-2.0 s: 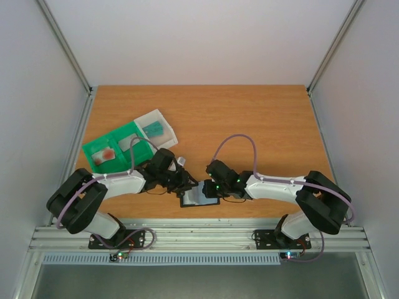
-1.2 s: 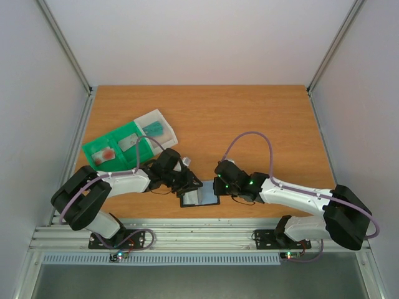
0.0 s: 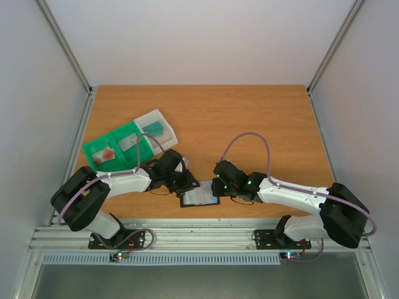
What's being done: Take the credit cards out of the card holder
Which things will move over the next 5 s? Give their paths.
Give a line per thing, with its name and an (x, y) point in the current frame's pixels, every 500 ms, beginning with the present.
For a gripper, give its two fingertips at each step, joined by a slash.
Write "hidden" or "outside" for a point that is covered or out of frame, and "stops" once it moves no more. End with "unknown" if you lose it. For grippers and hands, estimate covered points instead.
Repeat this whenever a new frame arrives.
white credit card with red pattern: (205, 192) (205, 192) (205, 192) (204, 192) (202, 192) (196, 192) (190, 192) (192, 199) (195, 205) (195, 208) (193, 209)
robot's left gripper: (194, 187)/(199, 185) (194, 187)/(199, 185) (195, 188)/(199, 185) (198, 187)/(199, 187) (198, 184)/(198, 184) (189, 185)/(189, 185) (187, 183)/(187, 183) (190, 190)/(190, 190) (194, 197)/(194, 197) (194, 199)/(194, 199) (190, 197)/(193, 198)
robot's right gripper: (212, 187)/(215, 187) (210, 190)/(212, 190) (211, 192)/(212, 192) (211, 192)/(212, 192) (211, 192)/(212, 192) (213, 189)/(215, 189) (211, 190)/(215, 189) (205, 198)/(211, 193) (202, 203)/(211, 194) (201, 204)/(204, 200) (201, 203)/(201, 203)

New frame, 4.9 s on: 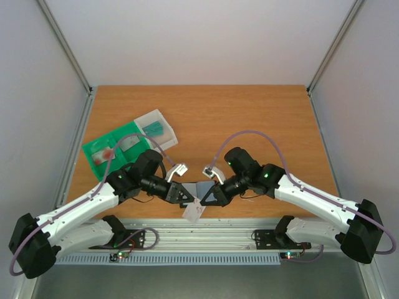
white credit card with red pattern: (194, 211) (187, 197) (189, 169) (188, 161) (187, 158) (186, 158) (182, 159) (165, 149) (143, 140) (131, 139) (129, 141)
robot's left gripper: (191, 199)/(193, 199) (175, 176)/(185, 179) (163, 174)/(172, 172) (178, 171)/(182, 167) (177, 165)/(178, 164) (176, 163)/(176, 163) (172, 164)/(172, 164) (159, 153)/(159, 152) (135, 143)/(135, 142) (123, 139)/(123, 139) (124, 138)/(124, 138)
robot's right gripper: (202, 203)/(202, 203) (196, 192)/(196, 192) (199, 167)/(199, 167) (200, 158)/(200, 158) (200, 159)/(200, 159) (198, 159)/(199, 160) (200, 161)/(208, 165) (207, 170)/(217, 172) (211, 174)/(222, 175) stops

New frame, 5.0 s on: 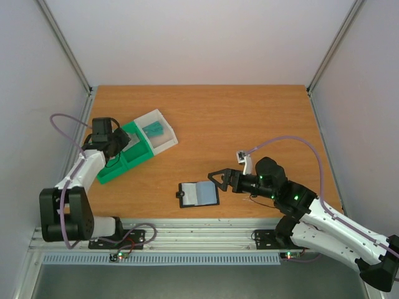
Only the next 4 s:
robot's left gripper: (124, 138)/(124, 138) (126, 133)/(126, 133) (127, 135)/(127, 135) (126, 137)/(127, 136) (124, 135)/(126, 134) (117, 135)/(127, 127) (124, 135)/(142, 125) (147, 161)/(164, 161) (160, 161)/(177, 167)
robot's right gripper: (209, 176)/(222, 177) (210, 174)/(224, 176) (208, 173)/(223, 174) (209, 173)/(224, 173) (209, 174)/(224, 174) (208, 176)/(225, 176) (217, 172)/(236, 171) (226, 167)/(248, 169) (234, 165)/(256, 166)

